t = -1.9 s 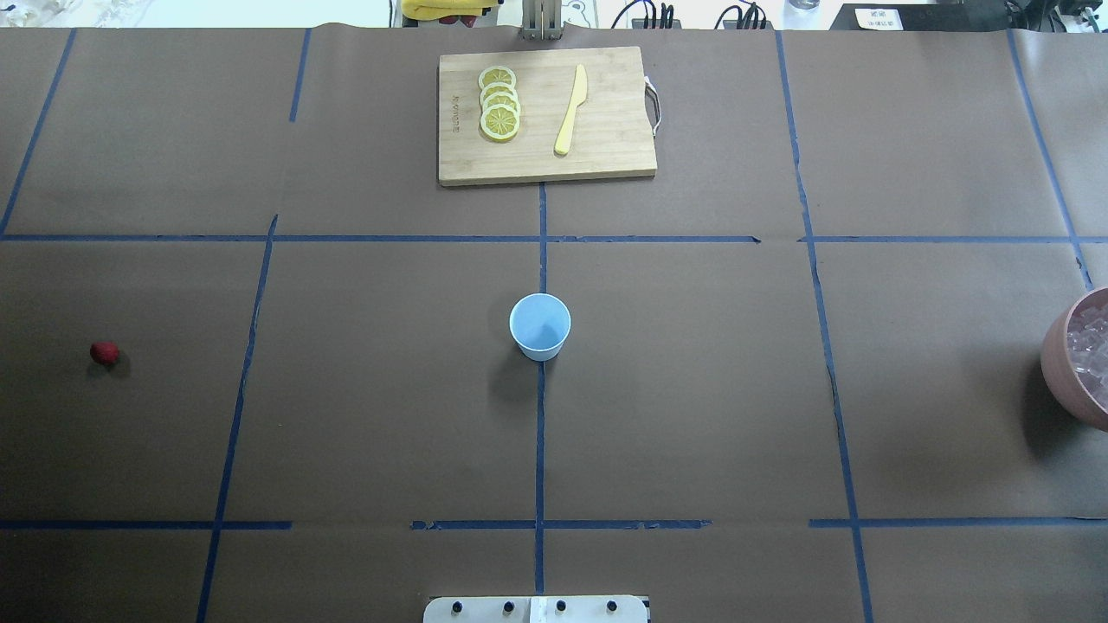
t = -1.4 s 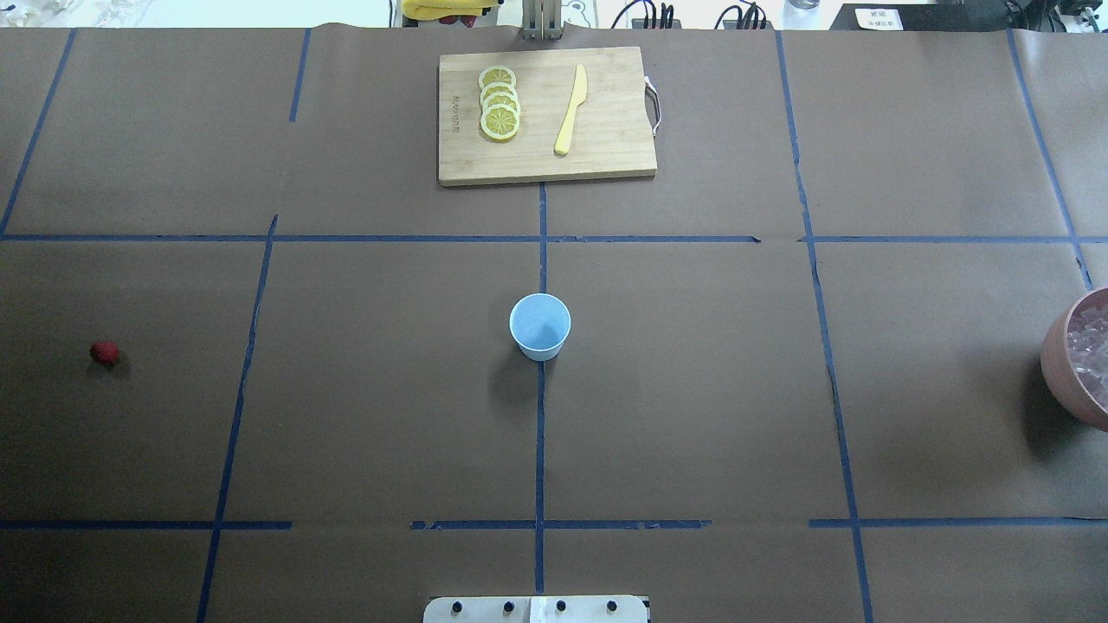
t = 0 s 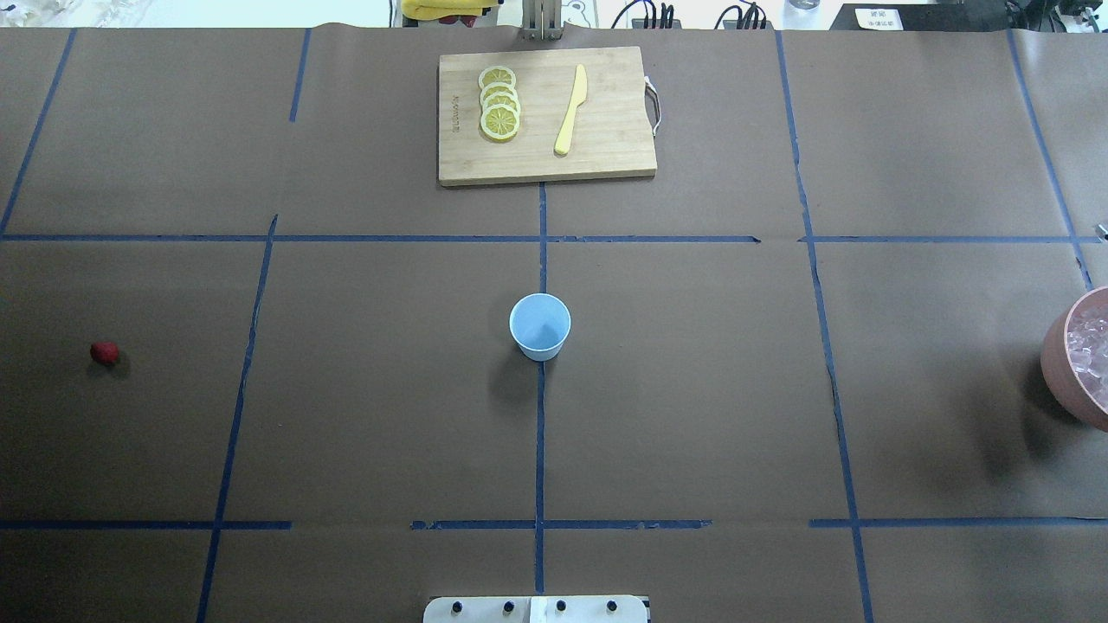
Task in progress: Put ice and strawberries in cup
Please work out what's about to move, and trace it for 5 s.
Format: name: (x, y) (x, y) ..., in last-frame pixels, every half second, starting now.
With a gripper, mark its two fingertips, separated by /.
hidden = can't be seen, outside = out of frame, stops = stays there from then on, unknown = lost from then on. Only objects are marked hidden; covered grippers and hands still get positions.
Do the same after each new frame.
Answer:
clear ice cube: (1101, 230) (917, 261) (734, 292) (590, 316) (566, 319) (542, 323) (538, 327) stops
robot's right gripper: outside (905, 196)/(920, 193) (670, 277)/(688, 275) (573, 316)/(591, 315) (531, 314)/(549, 314) (528, 318)/(545, 317) (523, 319)/(547, 318) (504, 317)/(563, 315) (496, 315)/(568, 312) (537, 289)/(611, 287) (741, 281)/(823, 265)

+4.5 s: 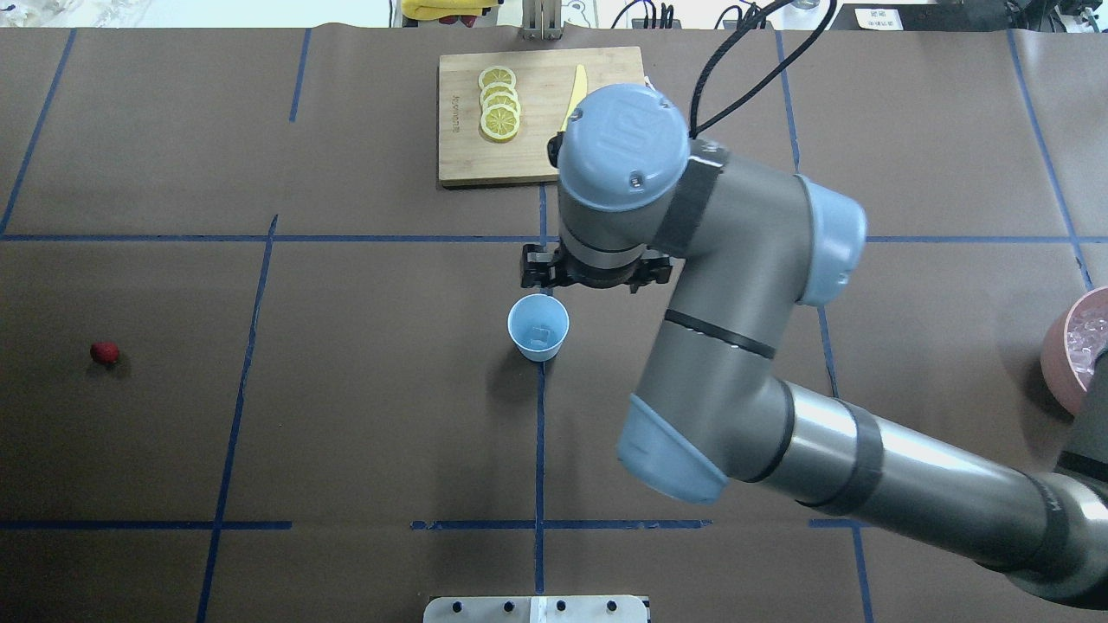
robot's right gripper: (551, 288)/(626, 285) (758, 281)/(841, 264) (958, 285)/(1039, 252) (1084, 309)/outside outside outside outside outside outside stops

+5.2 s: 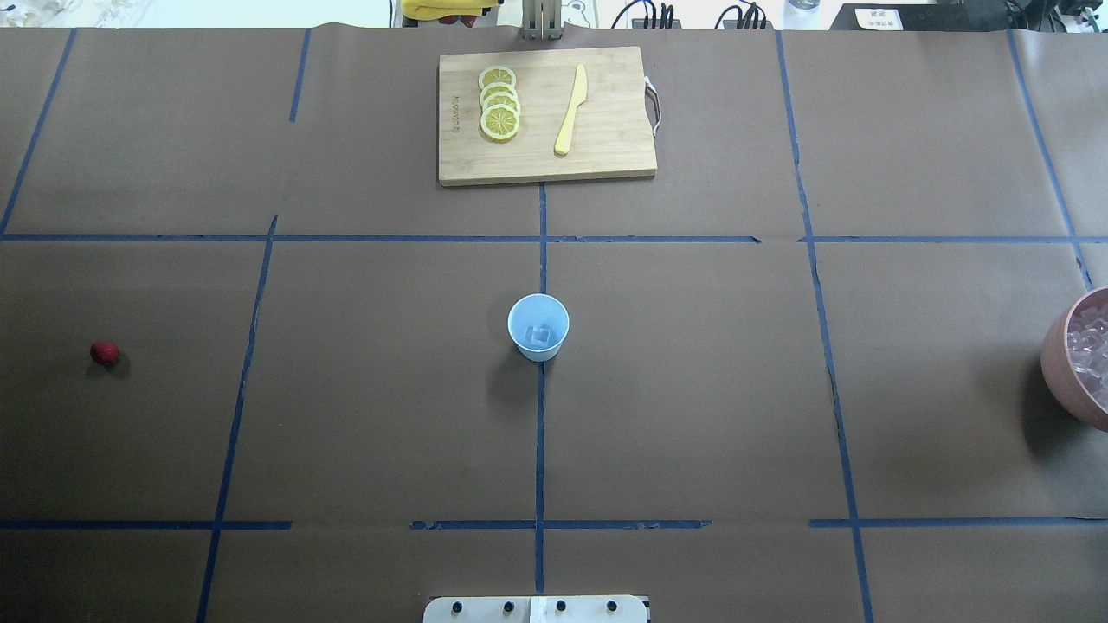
clear ice cube: hidden hidden hidden hidden hidden hidden hidden hidden hidden (874, 204) (772, 236)
robot's right gripper: outside outside outside outside outside outside outside outside outside (968, 210)/(983, 205) (728, 249)/(746, 247)

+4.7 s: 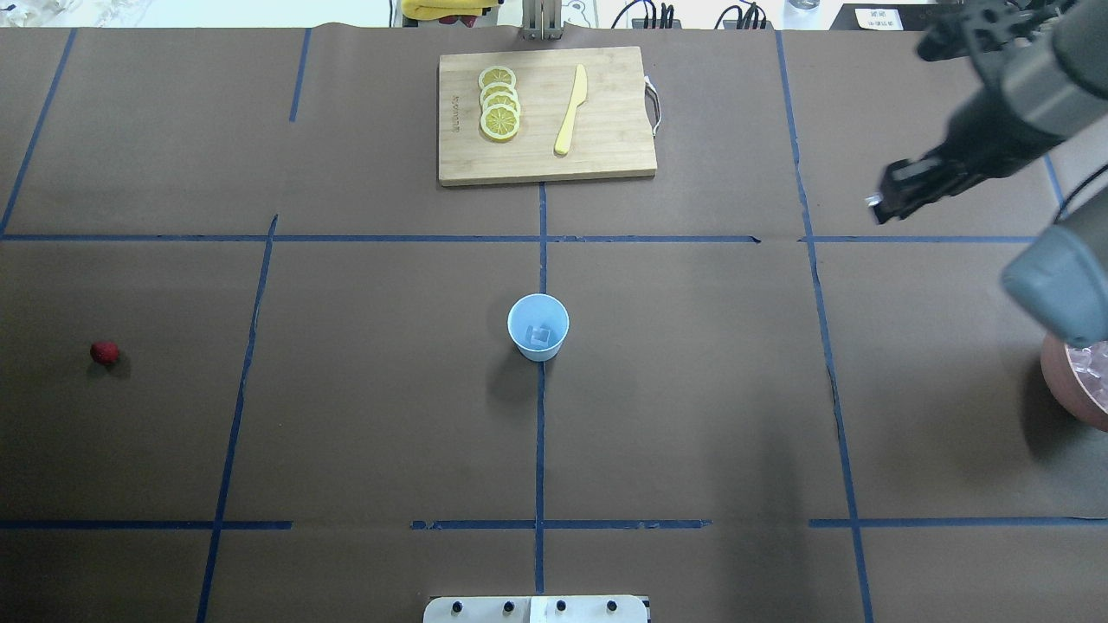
clear ice cube: (874, 204) (714, 254) (564, 300) (534, 309) (532, 317) (531, 325) (530, 336) stops
robot's right gripper: (880, 218)/(896, 214) (652, 269)/(670, 268) (554, 300)/(571, 299) (524, 308)/(541, 308) (522, 316)/(540, 316) (515, 317)/(547, 316) (508, 317)/(553, 315) (496, 314)/(567, 311) (530, 285)/(607, 283) (747, 245)/(827, 224) (978, 243)/(1053, 216)

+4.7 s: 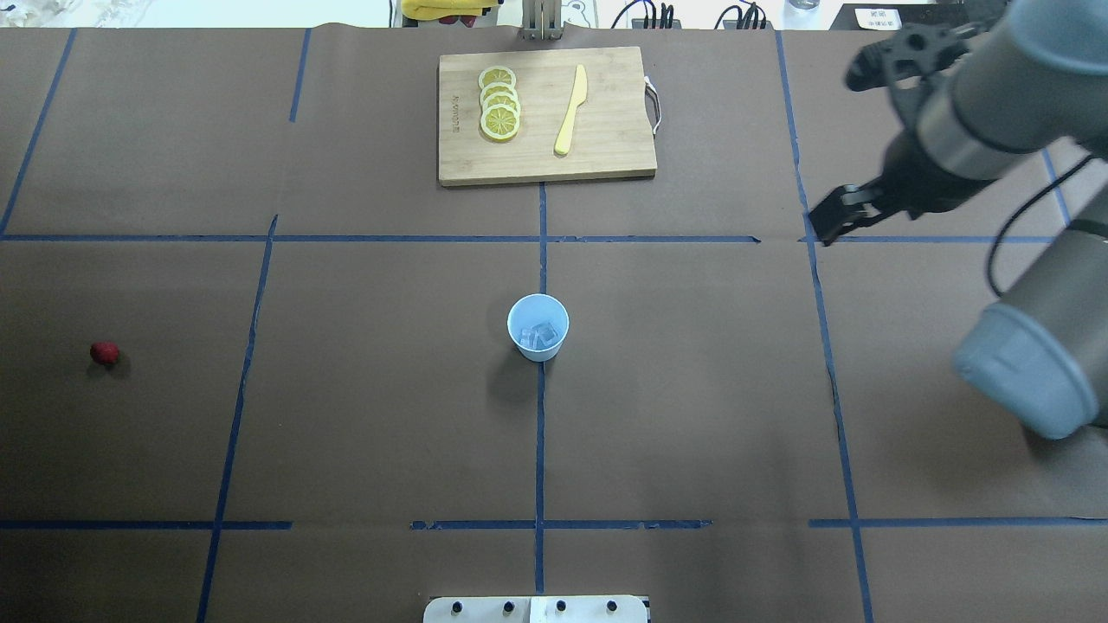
robot's right gripper: (830, 238)/(909, 213) (1040, 263)/outside outside outside outside outside outside outside outside stops

